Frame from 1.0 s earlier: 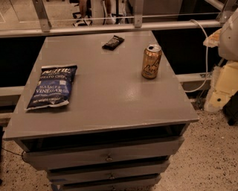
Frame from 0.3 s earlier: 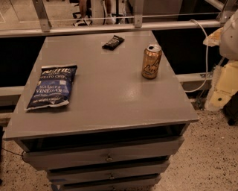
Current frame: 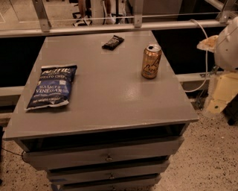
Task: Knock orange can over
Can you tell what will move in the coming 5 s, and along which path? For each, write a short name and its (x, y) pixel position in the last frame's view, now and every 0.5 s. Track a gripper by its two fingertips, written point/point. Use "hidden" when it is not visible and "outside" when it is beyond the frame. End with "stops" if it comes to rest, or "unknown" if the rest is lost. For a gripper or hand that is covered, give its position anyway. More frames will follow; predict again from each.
orange soda can: (152, 62) (152, 62) (152, 62) (152, 62) (152, 62) (152, 62) (152, 62) (148, 63) (139, 68) (121, 85) (116, 91)
robot gripper: (197, 47)/(206, 114) (173, 38)/(183, 103) (157, 26)/(164, 88) (159, 21)/(162, 78) (162, 17)/(159, 68) (161, 27)/(158, 71) (159, 38)/(157, 75) (148, 48)/(153, 86) (136, 59)/(148, 99) (127, 63)/(146, 106) (124, 62)/(145, 106)

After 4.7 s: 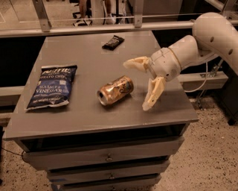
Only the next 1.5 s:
robot gripper: (124, 65)/(145, 109) (124, 60)/(144, 105) (124, 56)/(144, 101) (123, 53)/(144, 98)

